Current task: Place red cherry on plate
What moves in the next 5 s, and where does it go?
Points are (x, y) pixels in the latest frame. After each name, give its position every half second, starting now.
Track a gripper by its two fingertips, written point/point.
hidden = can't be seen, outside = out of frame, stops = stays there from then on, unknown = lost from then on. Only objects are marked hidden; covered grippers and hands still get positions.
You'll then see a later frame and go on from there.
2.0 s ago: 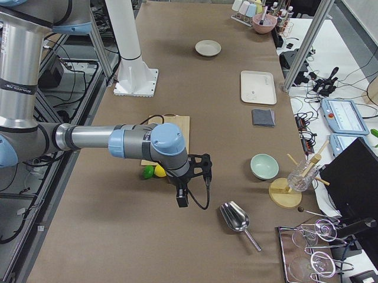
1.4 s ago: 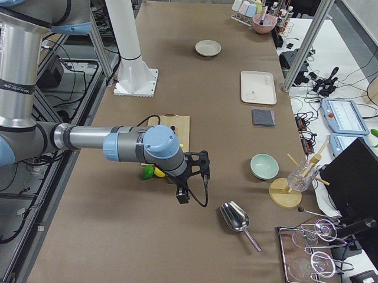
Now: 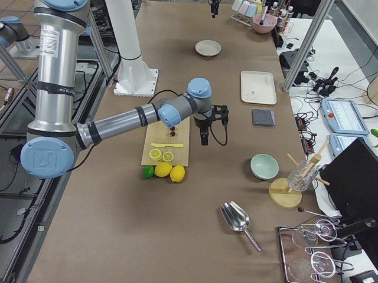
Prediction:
cream round plate: (208, 48) (208, 48) (208, 48) (208, 52) (207, 60) (206, 68) (202, 78) (201, 80) stops
robot's left gripper: (216, 15)/(214, 19) (212, 34)/(210, 37) (210, 40)/(209, 41) (209, 41)/(209, 41) (212, 44)/(212, 44) (207, 60)/(207, 60) (201, 70)/(201, 70) (202, 69)/(201, 71) (206, 47)/(204, 53) (219, 20)/(215, 25) (222, 8)/(217, 13)
robot's right gripper: (205, 128)/(206, 144) (204, 126)/(205, 141) (204, 125)/(205, 141) (204, 126)/(204, 141) (204, 126)/(204, 141) (203, 126)/(204, 142) (203, 126)/(203, 142) (202, 124)/(202, 139) (195, 117)/(193, 131) (184, 114)/(184, 127) (179, 118)/(181, 130)

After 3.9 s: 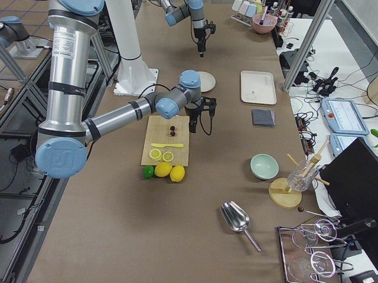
dark red cherry pair: (172, 131) (172, 131) (172, 131) (172, 131) (172, 131) (172, 131) (172, 131) (172, 131) (176, 120) (180, 109) (187, 96)
robot's left gripper: (205, 51)/(203, 56) (218, 22)/(214, 28) (222, 8)/(217, 14) stops
robot's right gripper: (196, 118)/(194, 132) (185, 114)/(185, 127) (180, 117)/(181, 129) (177, 124)/(180, 135) (173, 125)/(174, 136) (172, 127)/(173, 137) (171, 127)/(172, 137) (171, 129)/(172, 135) (173, 124)/(174, 130) (179, 111)/(179, 116) (189, 92)/(188, 97)

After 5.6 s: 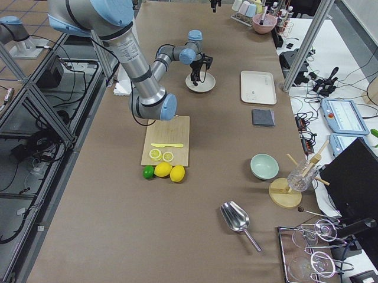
robot's left gripper: (220, 6)/(214, 12) outside/(215, 6) outside outside stops
robot's right gripper: (197, 78)/(195, 84) (202, 77)/(198, 86) (212, 88)/(209, 98) (225, 119)/(227, 133) (206, 169)/(213, 188) (175, 195)/(179, 217) (176, 196)/(180, 218) (180, 200)/(184, 222) (181, 200)/(186, 222) stops

